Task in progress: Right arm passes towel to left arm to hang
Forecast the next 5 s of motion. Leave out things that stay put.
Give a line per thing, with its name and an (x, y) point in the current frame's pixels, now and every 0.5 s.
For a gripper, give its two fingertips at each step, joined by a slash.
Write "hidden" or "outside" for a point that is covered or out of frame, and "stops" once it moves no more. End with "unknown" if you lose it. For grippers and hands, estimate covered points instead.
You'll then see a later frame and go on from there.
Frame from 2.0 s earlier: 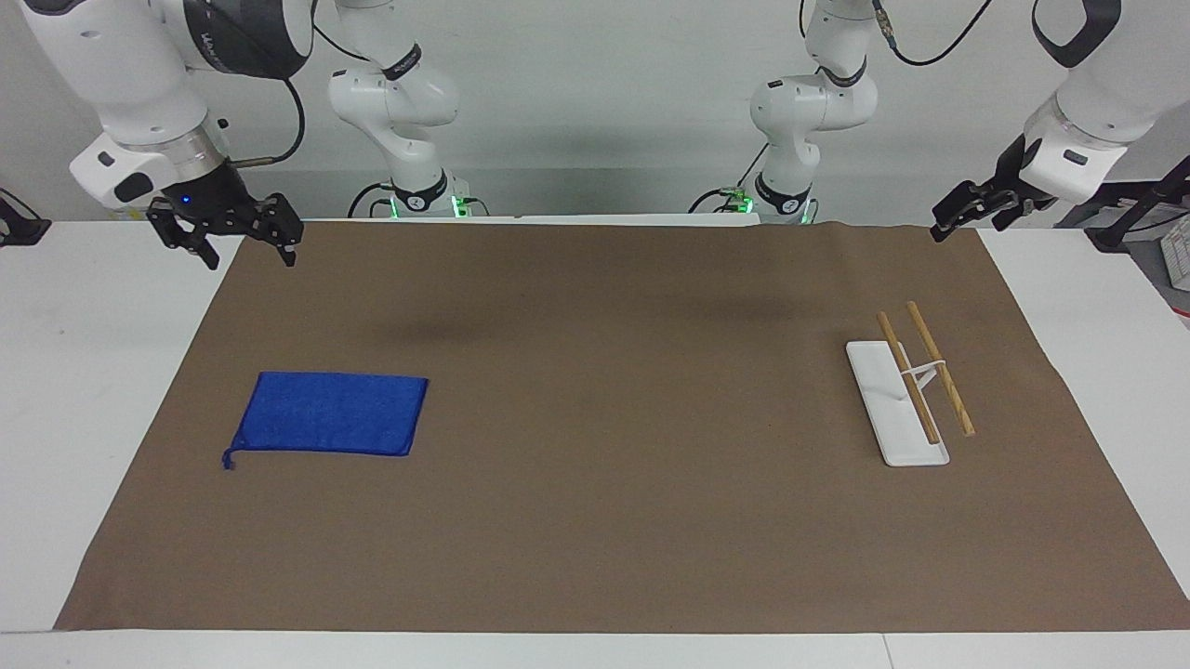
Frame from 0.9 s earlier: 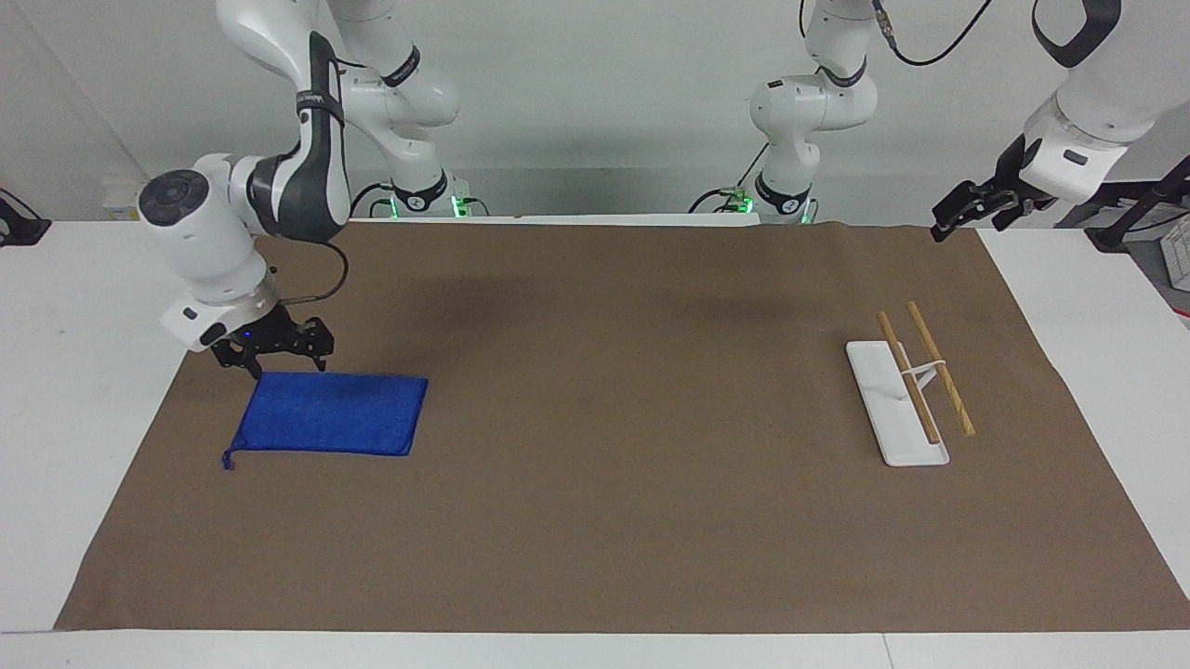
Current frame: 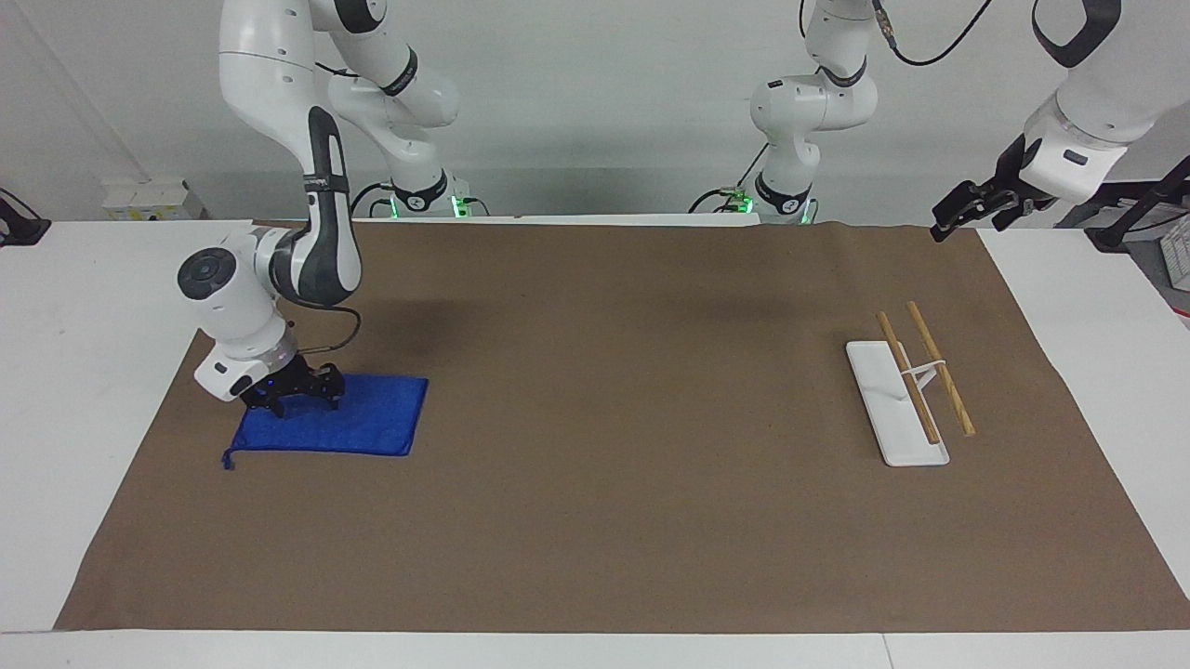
blue towel: (331, 413) (333, 414) (354, 410) (442, 374) (583, 341) (686, 308) (729, 290) (738, 290) stops
robot's left gripper: (940, 235)/(997, 224) (940, 235)/(997, 224) (940, 235)/(997, 224) (940, 235)/(997, 224) (937, 239)/(991, 224) (891, 295)/(897, 255) (820, 308)/(805, 262) (799, 311)/(777, 268) (794, 313)/(771, 281) (778, 302)/(776, 299) (776, 301)/(776, 300)
robot's right gripper: (284, 414)/(334, 407) (300, 416)/(328, 411) (330, 405)/(332, 405) (425, 356)/(427, 357) (568, 322)/(569, 323) (674, 292)/(675, 293) (724, 274)/(725, 274) stops

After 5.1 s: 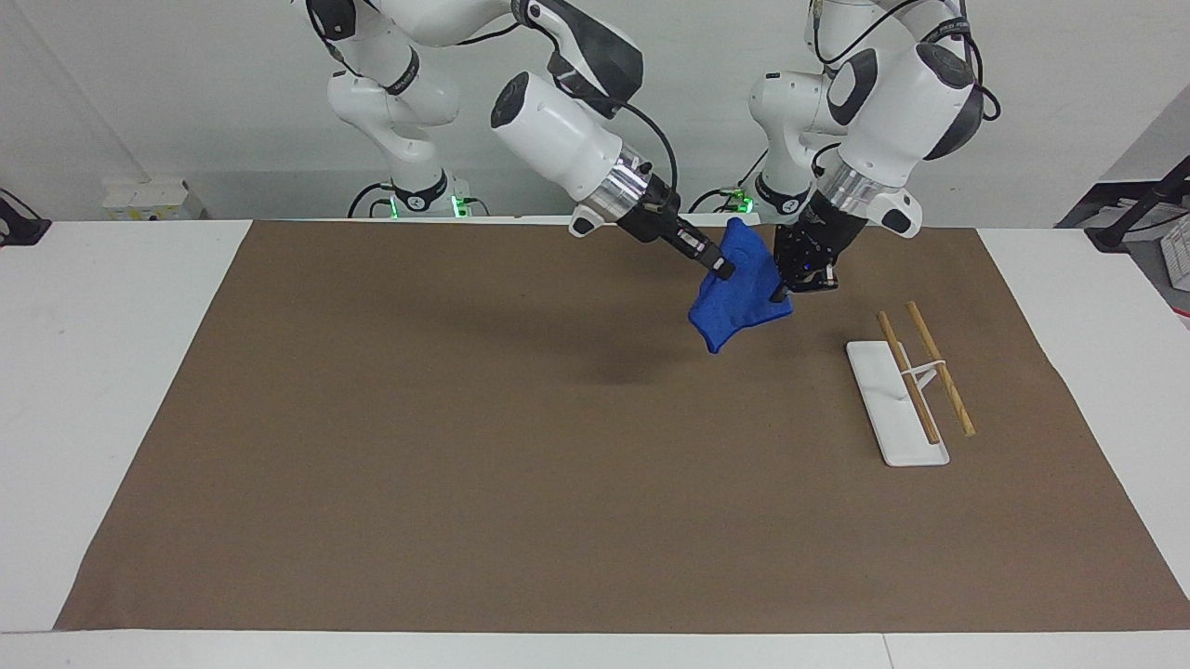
blue towel: (740, 290) (739, 290) (781, 335) (847, 344) (905, 364) (938, 377) (959, 383) (947, 385) (929, 388) (915, 394) (915, 394)
robot's left gripper: (776, 301)/(776, 300) (777, 301)/(777, 300) (828, 312)/(828, 311) (893, 321)/(893, 320) (949, 349)/(949, 349) (1014, 353)/(1014, 353) (1040, 360)/(1040, 359) (1016, 355)/(1016, 355) (999, 344)/(995, 337) (1023, 331)/(1016, 296) (966, 274)/(1002, 246)
robot's right gripper: (727, 274)/(728, 274) (718, 269)/(735, 278) (647, 309)/(689, 307) (476, 357)/(526, 352) (277, 359)/(333, 352) (225, 298)/(290, 302) stops

